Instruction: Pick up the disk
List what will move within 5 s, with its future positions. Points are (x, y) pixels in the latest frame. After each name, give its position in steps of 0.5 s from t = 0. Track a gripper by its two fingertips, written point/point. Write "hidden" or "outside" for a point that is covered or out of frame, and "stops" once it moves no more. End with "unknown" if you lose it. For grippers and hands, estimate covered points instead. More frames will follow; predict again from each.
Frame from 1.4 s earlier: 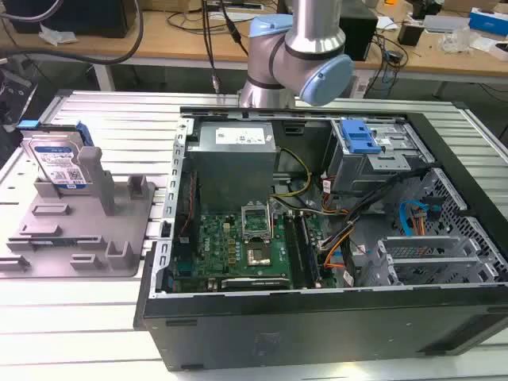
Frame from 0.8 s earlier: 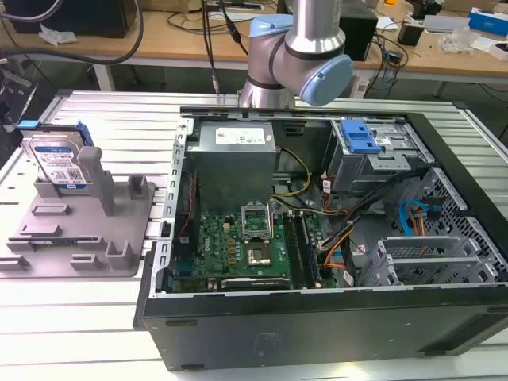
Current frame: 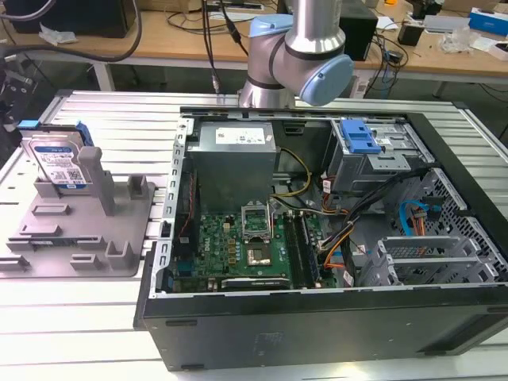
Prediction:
black robot gripper: (16, 146)/(2, 151) (16, 147)/(2, 148) (16, 147)/(3, 145) (16, 148)/(3, 142) (16, 148)/(4, 140) (17, 146)/(7, 134) (23, 142)/(13, 128) (28, 138)/(18, 123) (27, 137)/(19, 122) stops

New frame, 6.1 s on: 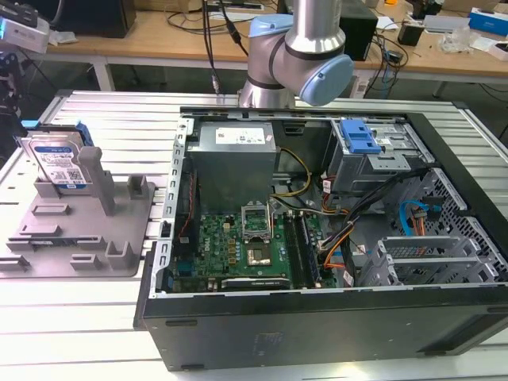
black robot gripper: (22, 136)/(24, 118) (14, 129)/(23, 112) (12, 127)/(25, 110) (13, 127)/(28, 109) (13, 125)/(28, 107) (13, 124)/(28, 106) (14, 124)/(29, 106) (14, 125)/(29, 107) (15, 125)/(30, 107) (16, 126)/(31, 108) (18, 129)/(33, 111)

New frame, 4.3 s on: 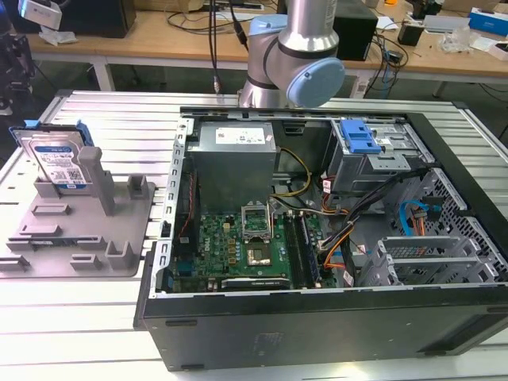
black robot gripper: (15, 125)/(30, 107) (17, 128)/(32, 110) (20, 131)/(34, 112) (22, 133)/(35, 115) (24, 136)/(37, 118) (25, 138)/(38, 119) (26, 139)/(38, 120) (27, 141)/(39, 122) (27, 143)/(41, 124) stops

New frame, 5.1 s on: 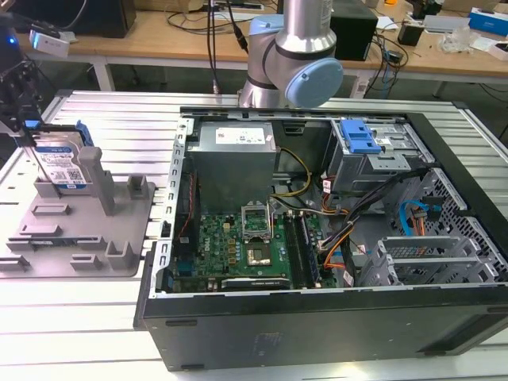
hard disk in blue caddy: (58, 160) (58, 160) (58, 160) (58, 160) (58, 160) (58, 160) (58, 159) (58, 159) (58, 159) (51, 147) (44, 133)
black robot gripper: (29, 146)/(42, 128) (29, 147)/(42, 129) (30, 148)/(42, 130) (31, 148)/(40, 134) (33, 147)/(38, 138) (33, 147)/(38, 138) (33, 146)/(38, 138) (33, 146)/(38, 137) (33, 146)/(38, 137) (25, 133)/(31, 124) (17, 117)/(23, 108)

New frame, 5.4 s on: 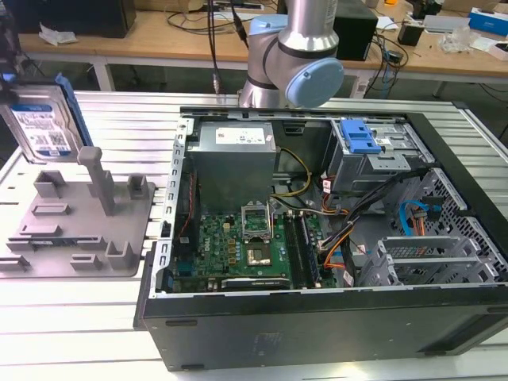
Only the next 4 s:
hard disk in blue caddy: (39, 122) (31, 105) (23, 87) (15, 70) (7, 52) (3, 44) stops

